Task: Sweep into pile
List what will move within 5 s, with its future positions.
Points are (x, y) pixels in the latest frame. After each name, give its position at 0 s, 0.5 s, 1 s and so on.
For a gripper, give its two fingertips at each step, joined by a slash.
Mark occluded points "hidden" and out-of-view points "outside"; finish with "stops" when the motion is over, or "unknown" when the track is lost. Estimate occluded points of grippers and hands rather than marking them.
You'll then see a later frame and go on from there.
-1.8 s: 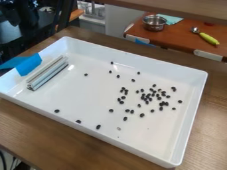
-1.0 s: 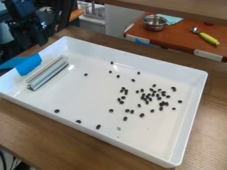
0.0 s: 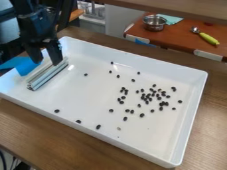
silver aluminum bar: (48, 73) (48, 73) (48, 73) (48, 73) (70, 82) (92, 86) (105, 86) (122, 89) (154, 97) (163, 99) (122, 76)
black beans: (143, 97) (143, 97) (143, 97) (143, 97) (143, 97) (143, 97) (144, 97) (147, 97) (164, 102) (176, 106) (176, 106)
black robot gripper: (38, 63)/(57, 65) (38, 66)/(54, 69) (39, 70)/(52, 73) (39, 72)/(49, 76) (60, 79)/(71, 83) (82, 84)/(94, 87) (96, 85)/(108, 88) (116, 88)/(128, 90) (147, 97)/(161, 99) (154, 99)/(169, 100) (112, 77)/(125, 78)

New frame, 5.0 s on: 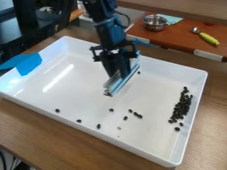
silver aluminum bar: (122, 76) (80, 71) (61, 89) (61, 92) (77, 99) (93, 106) (106, 108) (119, 109) (140, 113) (159, 117) (135, 113)
black beans: (176, 106) (176, 106) (176, 106) (176, 106) (176, 106) (176, 106) (177, 104) (177, 102) (179, 98) (180, 100) (180, 103)
white plastic tray: (110, 95) (110, 95) (110, 95) (110, 95) (110, 95) (110, 95) (110, 94) (110, 92) (110, 89) (110, 90) (109, 91)
black robot gripper: (112, 77)/(125, 78) (71, 70)/(82, 74) (52, 85)/(62, 91) (51, 91)/(62, 96) (68, 96)/(79, 101) (84, 103)/(96, 108) (97, 107)/(110, 111) (110, 109)/(124, 112) (133, 109)/(148, 111) (151, 115)/(167, 116) (128, 108)/(142, 110)

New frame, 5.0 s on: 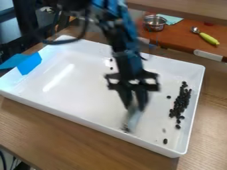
silver aluminum bar: (135, 113) (99, 78) (79, 61) (88, 69) (108, 72) (120, 77) (139, 82) (161, 88) (148, 81) (120, 67) (70, 65)
black beans: (180, 103) (180, 103) (180, 103) (180, 103) (180, 103) (180, 103) (180, 104) (181, 104) (181, 108) (180, 111) (180, 111)
white plastic tray: (109, 91) (109, 91) (109, 91) (109, 91) (109, 91) (109, 91) (109, 92) (110, 92) (109, 94) (109, 96) (109, 96)
black robot gripper: (128, 108)/(142, 110) (90, 77)/(103, 79) (70, 61)/(82, 63) (80, 67)/(91, 70) (100, 71)/(111, 73) (113, 76)/(124, 77) (132, 81)/(144, 82) (154, 87)/(167, 88) (141, 79)/(153, 80) (111, 66)/(122, 67) (60, 63)/(72, 67)

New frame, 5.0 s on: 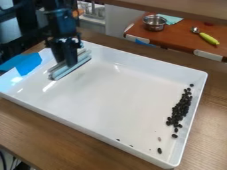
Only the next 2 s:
silver aluminum bar: (70, 65) (83, 90) (101, 103) (122, 116) (138, 125)
black robot gripper: (60, 63)/(72, 67) (72, 88)/(84, 93) (91, 101)/(103, 105) (113, 115)/(126, 119) (128, 123)/(143, 127)

